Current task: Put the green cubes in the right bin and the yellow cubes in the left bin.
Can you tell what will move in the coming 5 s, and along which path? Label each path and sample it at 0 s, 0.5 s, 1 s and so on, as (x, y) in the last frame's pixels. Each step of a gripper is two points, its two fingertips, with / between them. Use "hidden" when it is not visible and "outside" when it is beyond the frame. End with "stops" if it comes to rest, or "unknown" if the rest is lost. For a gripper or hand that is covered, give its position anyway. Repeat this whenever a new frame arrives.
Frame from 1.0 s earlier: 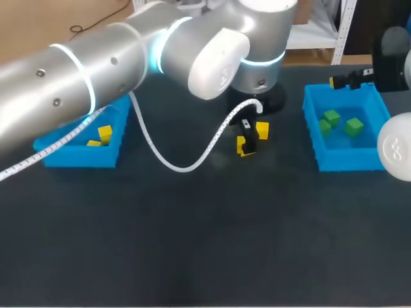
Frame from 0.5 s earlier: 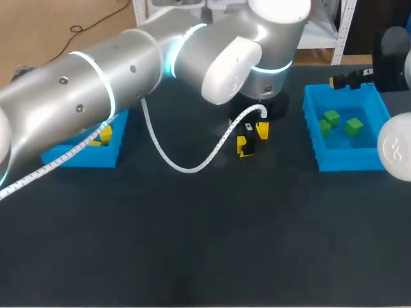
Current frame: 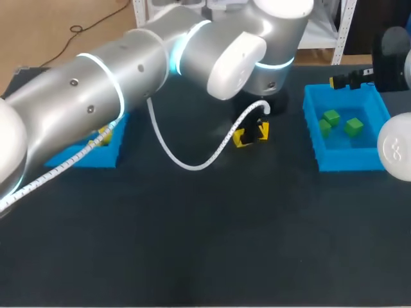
yellow cube: (241, 138) (190, 125) (139, 113) (89, 100) (75, 120) (62, 139) (62, 139) hidden hidden hidden (62, 139)
yellow cube: (262, 131) (262, 131) (262, 131) (262, 131) (262, 131) (262, 131) (262, 131) (262, 131) (262, 130) (261, 129) (236, 84)
robot's left gripper: (237, 135)/(241, 144) (192, 77)/(200, 86) (119, 69)/(131, 75) (78, 99)/(94, 105) (116, 73)/(150, 91) (208, 89)/(232, 113) (240, 107)/(249, 135) (252, 110)/(260, 137) (258, 113)/(265, 140) (258, 123)/(261, 134) (229, 78)/(236, 87)

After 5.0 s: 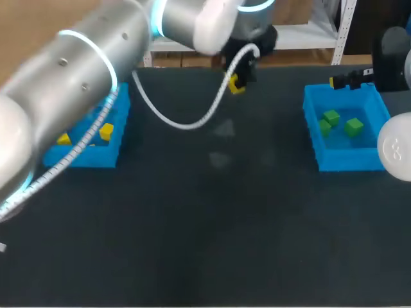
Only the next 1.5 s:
yellow cube: (236, 84) (149, 59) (94, 104) (89, 135)
robot's left gripper: (229, 78)/(236, 87) (140, 58)/(150, 65) (79, 100)/(92, 104) (67, 99)/(103, 104)

